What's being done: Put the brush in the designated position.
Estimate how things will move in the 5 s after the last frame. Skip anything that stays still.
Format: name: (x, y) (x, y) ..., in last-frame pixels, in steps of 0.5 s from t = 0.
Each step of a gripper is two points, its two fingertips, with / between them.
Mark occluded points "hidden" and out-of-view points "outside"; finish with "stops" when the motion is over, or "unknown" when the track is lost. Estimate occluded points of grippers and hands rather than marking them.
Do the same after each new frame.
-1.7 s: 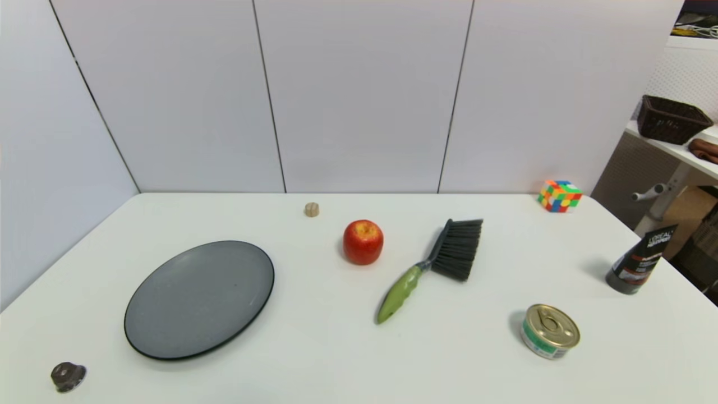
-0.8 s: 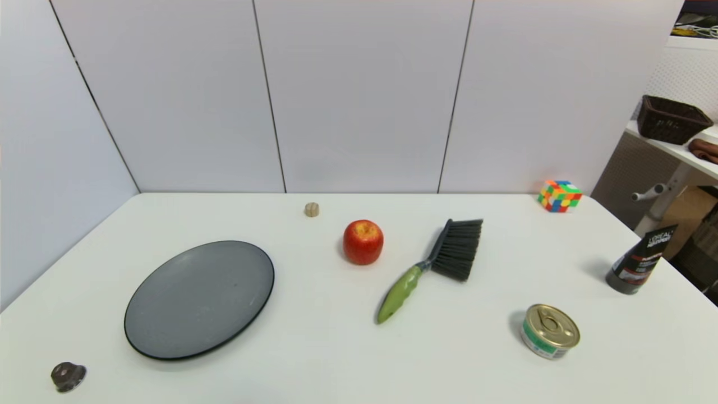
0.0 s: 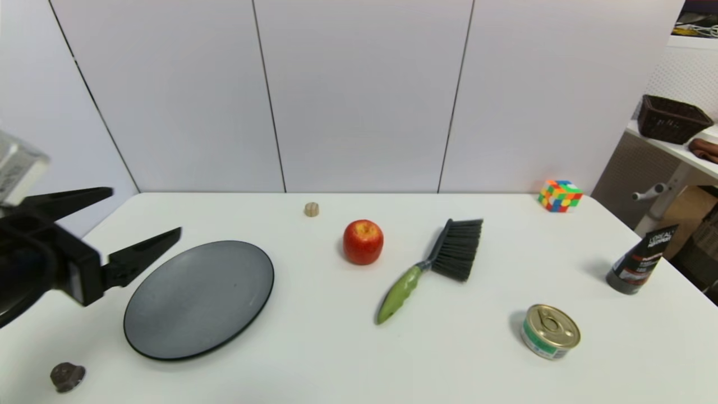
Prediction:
hand brush with green handle: (435, 266) (435, 266) (435, 266) (435, 266) (435, 266) (435, 266) (435, 266) (440, 268) (445, 269) (443, 243) (435, 200)
robot's left gripper: (120, 191)/(186, 228) (283, 180)/(328, 219) (362, 196)/(410, 230) (392, 207)/(438, 239) (413, 230)/(459, 260) (420, 243)/(464, 274) (419, 250)/(462, 281) (428, 257)/(451, 274) (435, 262)/(442, 267) (438, 255)/(445, 260) (445, 223)/(453, 228)

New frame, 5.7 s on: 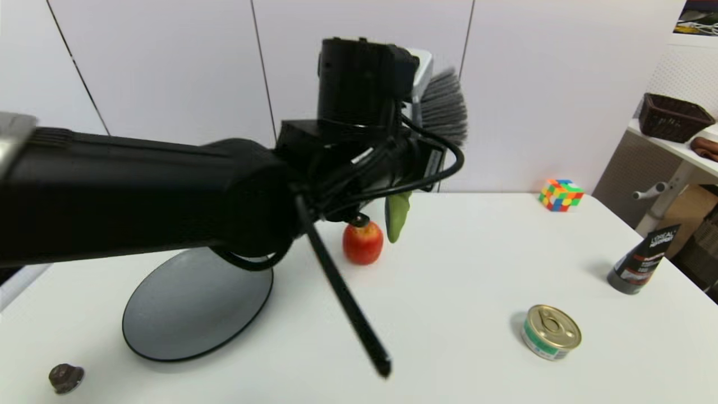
hand brush with green handle: (424, 143) (337, 128) (254, 153) (212, 202) (218, 266) (220, 309) (211, 314) (180, 351) (188, 383) (191, 379) (193, 374)
robot's left gripper: (407, 141)/(417, 145) (327, 119)/(338, 123) (231, 137)/(243, 143) (190, 190)/(202, 196) (219, 278)/(226, 286) (223, 297)/(229, 306) (210, 290)/(213, 299) (172, 340)/(170, 353) (157, 385)/(151, 401) (167, 377)/(161, 392) (178, 368)/(172, 381)

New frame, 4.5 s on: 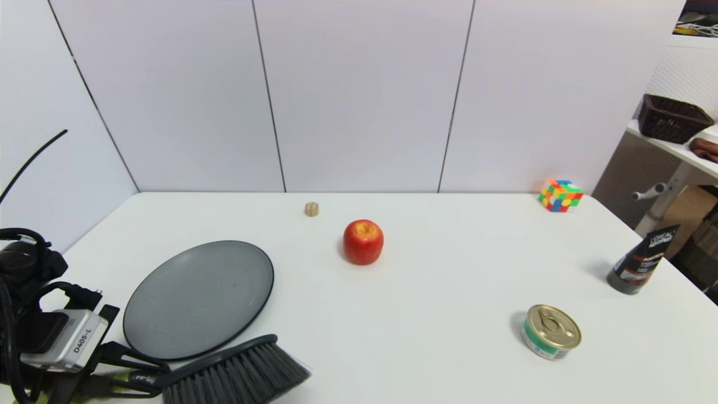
hand brush with green handle: (191, 379) (193, 374) (197, 370) (200, 368) stops
gray round plate: (200, 300) (200, 300) (201, 296) (202, 291) (203, 287) stops
robot's left gripper: (167, 377)/(161, 392) (177, 368)/(171, 381) (189, 367)/(183, 379) (192, 360)/(186, 371) (198, 344)/(175, 388) (192, 291)/(170, 355) (116, 229)/(136, 287) (15, 244)/(83, 290) outside/(71, 391) outside outside

